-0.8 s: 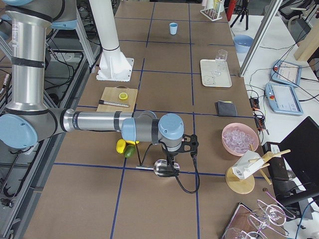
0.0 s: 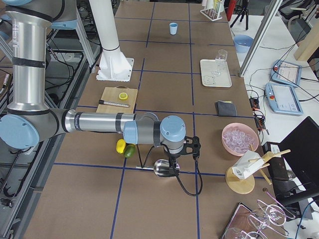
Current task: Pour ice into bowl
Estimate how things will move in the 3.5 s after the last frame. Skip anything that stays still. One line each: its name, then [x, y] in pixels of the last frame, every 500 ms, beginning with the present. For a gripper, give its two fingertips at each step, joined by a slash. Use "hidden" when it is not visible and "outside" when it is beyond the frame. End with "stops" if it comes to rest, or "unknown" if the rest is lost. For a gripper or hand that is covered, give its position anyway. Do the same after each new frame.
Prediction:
robot's right gripper: [173, 149]/[172, 168] [175, 154]/[176, 172] [175, 155]/[175, 174] [175, 155]/[175, 174] [174, 156]/[175, 175] [177, 154]/[177, 172] [178, 151]/[179, 169] [179, 150]/[180, 168]

